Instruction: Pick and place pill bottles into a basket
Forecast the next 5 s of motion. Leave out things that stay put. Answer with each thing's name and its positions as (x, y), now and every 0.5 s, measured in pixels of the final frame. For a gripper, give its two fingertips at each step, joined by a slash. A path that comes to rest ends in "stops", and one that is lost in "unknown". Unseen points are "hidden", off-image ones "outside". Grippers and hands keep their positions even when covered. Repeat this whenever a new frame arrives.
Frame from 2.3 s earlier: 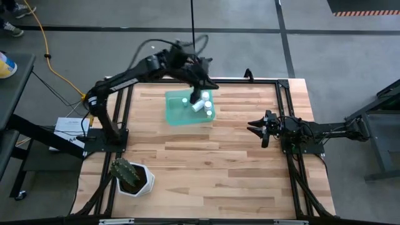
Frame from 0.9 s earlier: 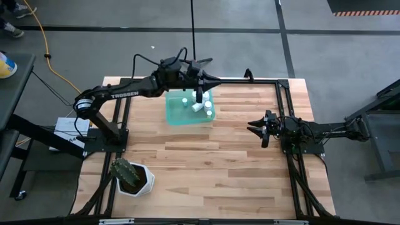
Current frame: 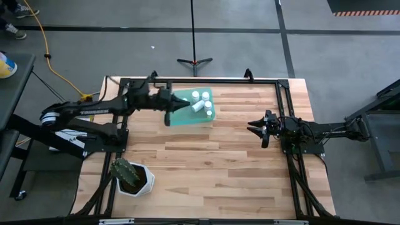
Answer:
robot's left gripper: (190, 103)/(190, 104) (179, 111)/(179, 112) (168, 116)/(168, 116) (156, 121)/(156, 122) (156, 125)/(156, 126) (155, 124)/(155, 125) (155, 125)/(155, 125) (155, 125)/(155, 126) stops
robot's right gripper: (247, 128)/(248, 124) (247, 128)/(248, 124) (247, 129)/(247, 125) (247, 129)/(247, 124) (248, 127)/(248, 124) (250, 131)/(250, 131) stops

